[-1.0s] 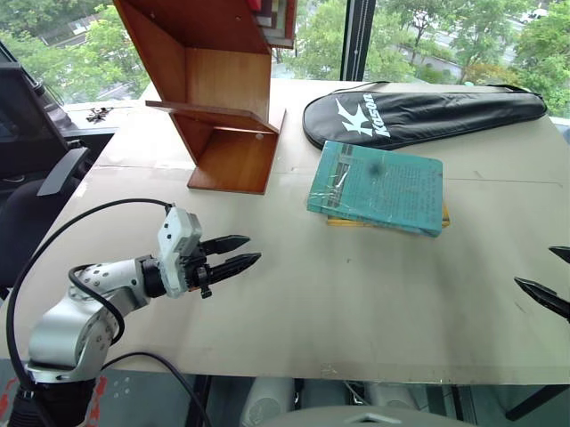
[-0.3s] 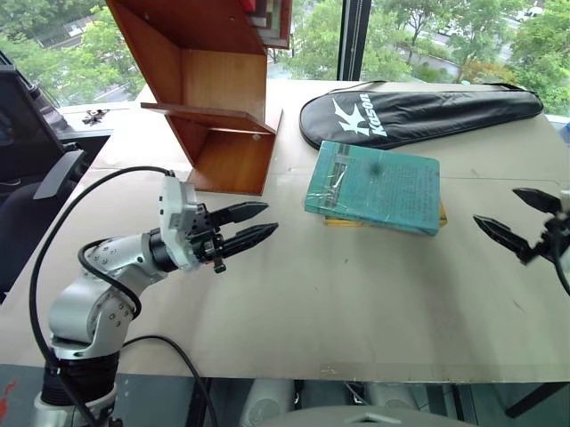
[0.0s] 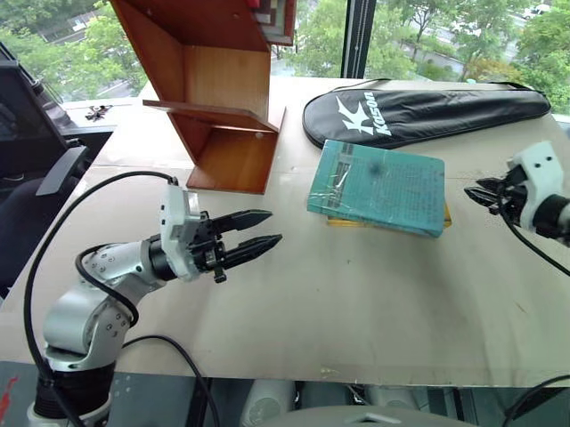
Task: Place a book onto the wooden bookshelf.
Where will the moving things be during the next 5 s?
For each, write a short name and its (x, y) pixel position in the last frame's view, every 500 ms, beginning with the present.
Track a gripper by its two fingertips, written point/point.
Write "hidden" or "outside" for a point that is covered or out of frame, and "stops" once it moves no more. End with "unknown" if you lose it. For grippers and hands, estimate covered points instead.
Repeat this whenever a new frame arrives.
teal book: (376, 187) (371, 186) (338, 190) (338, 191) (342, 192) (360, 189) (363, 188) (366, 187) (369, 187) (369, 182) (362, 171)
left gripper: (273, 213)/(282, 236) (273, 222)/(283, 246) (271, 237)/(283, 257) (287, 227)/(284, 235) (301, 204)/(299, 216) (319, 192)/(318, 207) (326, 194)/(323, 212) (334, 195)/(328, 216) (340, 181)/(332, 208) (336, 181)/(331, 195) (327, 173)/(322, 184)
right gripper: (464, 189)/(476, 181) (427, 196)/(432, 184) (391, 203)/(395, 193) (438, 258)/(462, 211) (443, 271)/(462, 219) (432, 275)/(454, 222) (429, 276)/(453, 225) (426, 276)/(451, 227) (423, 278)/(451, 229) (424, 274)/(453, 225) (434, 261)/(463, 215)

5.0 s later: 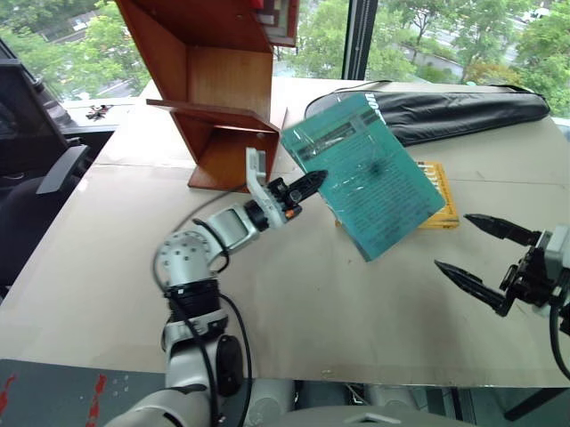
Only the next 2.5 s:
teal book: (362, 171) (298, 40) (227, 64) (210, 72) (209, 87) (207, 102)
left gripper: (327, 173)/(322, 184) (267, 35)/(258, 44) (240, 51)/(236, 71) (252, 61)/(253, 85) (276, 82)/(283, 110) (299, 103)/(313, 134)
right gripper: (434, 261)/(463, 215) (476, 196)/(509, 152) (452, 191)/(479, 147) (455, 194)/(482, 148) (459, 198)/(485, 152) (462, 203)/(488, 157)

